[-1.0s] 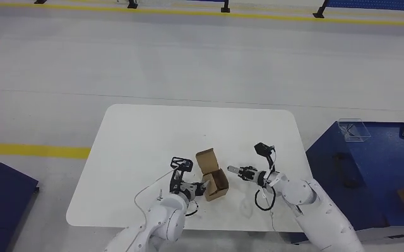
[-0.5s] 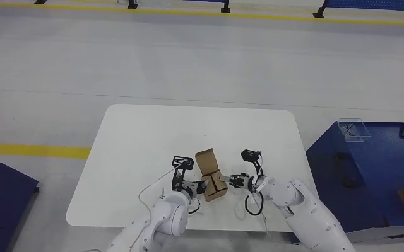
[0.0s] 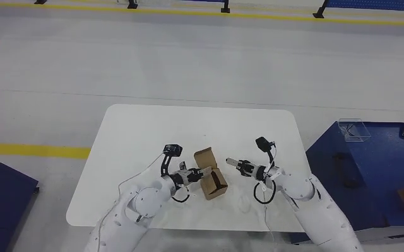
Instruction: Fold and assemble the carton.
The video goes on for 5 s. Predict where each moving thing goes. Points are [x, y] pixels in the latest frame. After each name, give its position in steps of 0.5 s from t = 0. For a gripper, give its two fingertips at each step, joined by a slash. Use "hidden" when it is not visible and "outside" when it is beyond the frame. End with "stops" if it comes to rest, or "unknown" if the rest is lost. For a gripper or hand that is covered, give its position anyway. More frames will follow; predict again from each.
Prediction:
brown cardboard carton: [211, 176] [212, 176] [211, 178] [208, 181] [207, 184] [209, 187] stops
robot's left gripper: [188, 166]/[214, 169] [202, 163]/[211, 162] [205, 162]/[206, 161] [200, 167]/[201, 167] [193, 170]/[209, 174] [203, 179]/[228, 194] [209, 179]/[237, 197] [209, 180]/[236, 197] [210, 180]/[238, 197] [211, 182]/[239, 199] [208, 183]/[236, 200]
robot's right gripper: [226, 159]/[242, 168] [236, 157]/[249, 168] [239, 153]/[250, 167] [229, 190]/[251, 185] [223, 189]/[247, 185] [220, 186]/[245, 183] [225, 179]/[249, 179] [225, 182]/[245, 181] [221, 185]/[243, 182] [219, 185]/[241, 183] [214, 183]/[238, 183]

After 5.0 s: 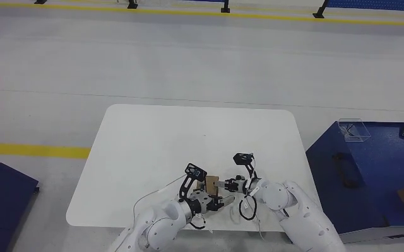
brown cardboard carton: [208, 188] [209, 186] [209, 186] [208, 185] [207, 185] [208, 185] [213, 187] [218, 188] [215, 181] stops
robot's left gripper: [208, 183]/[236, 200] [207, 181]/[234, 196] [198, 166]/[224, 193] [204, 168]/[212, 208] [201, 164]/[209, 200] [205, 173]/[210, 196] [204, 170]/[210, 189] [208, 175]/[216, 185] [193, 156]/[210, 172] [217, 162]/[230, 181] [224, 174]/[224, 175]
robot's right gripper: [214, 183]/[238, 183] [219, 173]/[240, 176] [227, 170]/[248, 176] [222, 177]/[247, 178] [215, 169]/[239, 170] [220, 166]/[243, 169] [231, 152]/[252, 159] [236, 156]/[256, 164] [236, 159]/[256, 167] [240, 156]/[258, 164] [240, 156]/[258, 164]

